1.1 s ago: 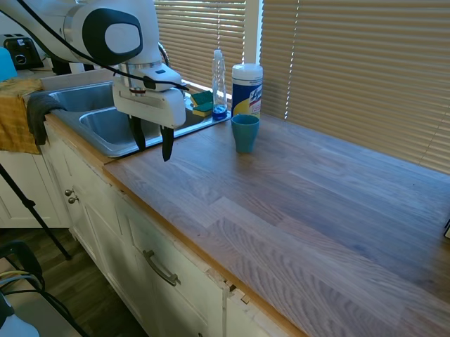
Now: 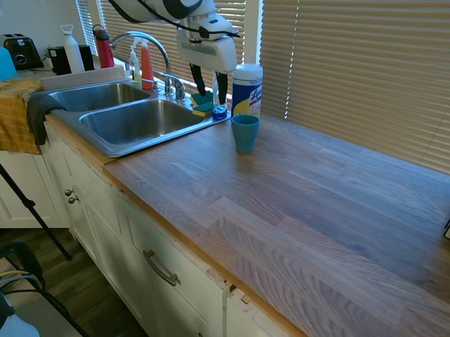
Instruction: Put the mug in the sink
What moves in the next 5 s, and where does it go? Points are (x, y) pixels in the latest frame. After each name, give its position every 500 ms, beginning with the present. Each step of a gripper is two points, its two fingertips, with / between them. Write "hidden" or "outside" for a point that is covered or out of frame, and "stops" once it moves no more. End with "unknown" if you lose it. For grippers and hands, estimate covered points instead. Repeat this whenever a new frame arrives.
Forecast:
teal mug: (245, 133) (244, 133) (244, 133) (243, 133) (239, 135) (215, 127) (188, 117) (162, 108) hidden hidden hidden
gripper: (221, 102)/(204, 95) (237, 123)/(221, 115) (238, 133)/(223, 124) (237, 137)/(224, 129) (235, 137)/(228, 132) (232, 128)/(231, 127) (188, 86)/(188, 86) (157, 109)/(157, 109) (163, 141)/(163, 141) (161, 152)/(161, 152) (162, 154)/(161, 154)

